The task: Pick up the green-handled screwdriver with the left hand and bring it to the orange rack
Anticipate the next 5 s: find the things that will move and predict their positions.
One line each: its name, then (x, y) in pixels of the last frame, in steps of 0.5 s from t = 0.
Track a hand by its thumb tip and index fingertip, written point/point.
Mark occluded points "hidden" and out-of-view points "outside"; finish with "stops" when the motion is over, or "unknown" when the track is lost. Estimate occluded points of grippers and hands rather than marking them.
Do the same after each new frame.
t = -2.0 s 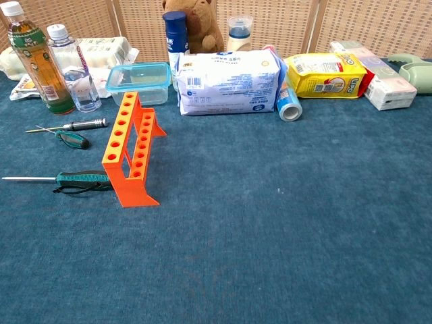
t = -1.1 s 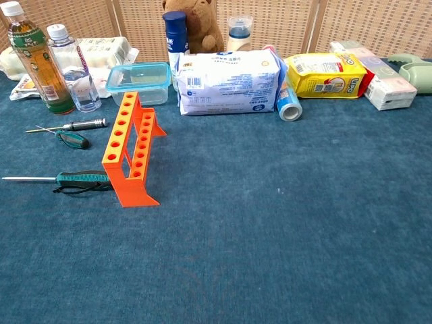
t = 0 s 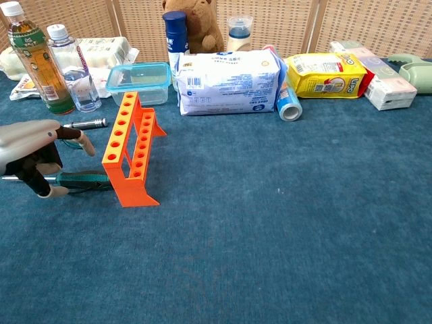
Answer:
large green-handled screwdriver: (63, 180) (63, 180) (63, 180) (59, 176) (54, 172) hidden (1, 82) (5, 92) (32, 82) (42, 84) (45, 86)
left robot hand: (67, 191)/(92, 154) (80, 197)/(105, 163) (85, 196)/(107, 166) (82, 192)/(100, 175) (77, 189)/(97, 172) outside outside outside (0, 62)/(22, 19) (4, 66)/(38, 32) (16, 73)/(50, 40)

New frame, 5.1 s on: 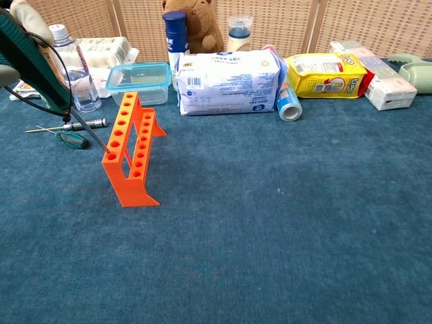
large green-handled screwdriver: (46, 86) (50, 84) (43, 78) (49, 88) (55, 90) (63, 94) (73, 105) (82, 113) (95, 129) (105, 140) (107, 141)
left robot hand: (18, 75)/(52, 41) (26, 76)/(58, 43) (5, 62)/(42, 28) (20, 78)/(55, 43) (29, 82)/(61, 50) (43, 82)/(72, 54) (53, 92)/(78, 67) (63, 101)/(86, 77) (67, 102)/(98, 74) (53, 82)/(93, 47) (23, 64)/(51, 20)

